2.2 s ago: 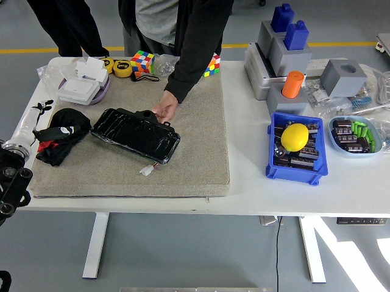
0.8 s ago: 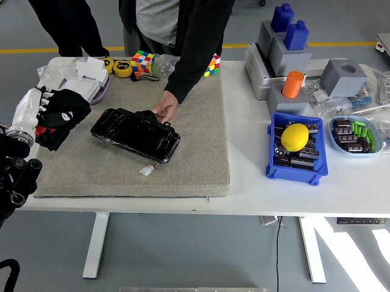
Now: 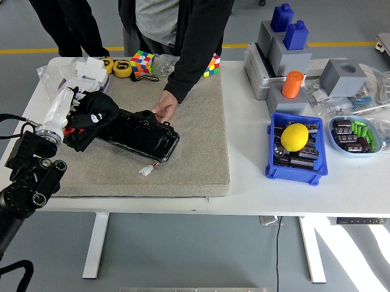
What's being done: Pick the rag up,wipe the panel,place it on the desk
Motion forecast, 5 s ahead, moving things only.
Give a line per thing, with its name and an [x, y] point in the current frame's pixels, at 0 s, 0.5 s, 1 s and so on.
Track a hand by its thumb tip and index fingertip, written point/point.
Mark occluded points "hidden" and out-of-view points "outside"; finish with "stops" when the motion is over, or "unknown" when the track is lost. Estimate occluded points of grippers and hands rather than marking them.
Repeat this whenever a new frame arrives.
black rag with red patch: [90, 119] [102, 121] [129, 130] [151, 140] [160, 141] [141, 129] [110, 119] [97, 117] [103, 118] [128, 124] [151, 137]
left robot hand: [104, 116]/[87, 94] [117, 119]/[101, 97] [144, 130]/[132, 105] [168, 141]/[158, 115] [179, 142]/[169, 116] [157, 128]/[144, 103] [124, 116]/[107, 94] [110, 112]/[91, 93] [116, 114]/[97, 94] [142, 122]/[127, 98] [168, 137]/[156, 111]

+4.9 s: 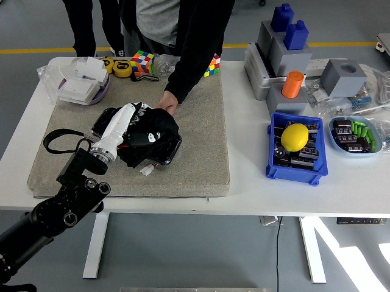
black rag with red patch: [147, 134] [170, 145] [157, 138] [135, 126] [106, 118] [94, 117] [106, 121] [136, 129] [161, 140] [153, 135] [123, 122]
left robot hand: [163, 135]/[151, 109] [188, 147]/[179, 119] [174, 138]/[164, 112] [150, 125]/[136, 100] [119, 115]/[101, 93] [107, 112]/[87, 92] [120, 117]/[101, 96] [152, 128]/[138, 102] [178, 141]/[167, 114] [170, 134]/[159, 108] [138, 120]/[123, 96]

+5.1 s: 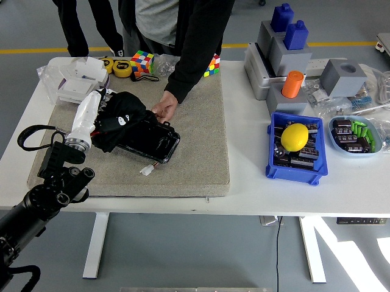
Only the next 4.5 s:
black rag with red patch: [116, 120] [88, 118] [67, 120] [66, 132] stops
left robot hand: [131, 117]/[115, 93] [101, 113]/[81, 93] [78, 114]/[56, 97] [76, 126]/[56, 108] [75, 103]/[45, 87] [59, 90]/[28, 79] [45, 93]/[21, 85] [48, 96]/[26, 88] [49, 95]/[28, 87] [49, 94]/[29, 85]

